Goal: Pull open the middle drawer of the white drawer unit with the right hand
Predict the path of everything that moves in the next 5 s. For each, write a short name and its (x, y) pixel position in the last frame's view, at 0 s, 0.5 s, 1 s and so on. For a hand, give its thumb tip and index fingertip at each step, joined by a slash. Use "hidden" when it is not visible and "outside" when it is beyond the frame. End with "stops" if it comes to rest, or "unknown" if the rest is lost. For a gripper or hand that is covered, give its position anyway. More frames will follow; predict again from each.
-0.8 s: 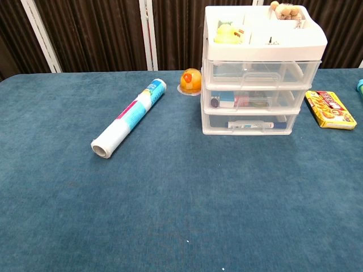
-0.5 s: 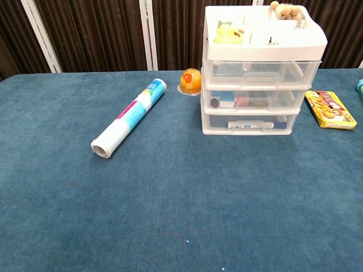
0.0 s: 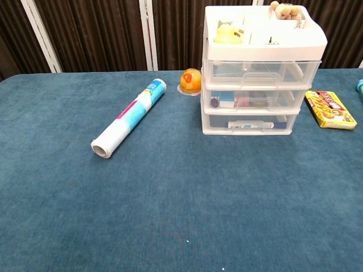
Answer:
clear plastic drawer: (260, 69) (260, 69) (260, 69) (260, 69) (260, 69) (257, 71) (256, 72) (256, 72) (256, 72) (256, 73) (255, 79)
black and white robot hand: outside (339, 126)/(312, 96) (285, 112)/(271, 89) (263, 100)/(258, 81) (257, 93)/(251, 81) (248, 92)/(239, 85) (248, 97)/(236, 92) (266, 79)/(251, 63) (280, 73)/(263, 58) (287, 78)/(270, 72) (286, 73)/(271, 84)

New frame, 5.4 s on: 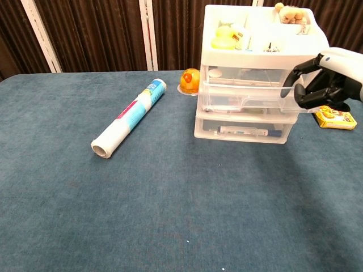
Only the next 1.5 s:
clear plastic drawer: (261, 88) (260, 95) stops
black and white robot hand: (298, 86)/(282, 96) (304, 93)/(286, 104) (288, 116)/(286, 67) (320, 112)/(318, 41)

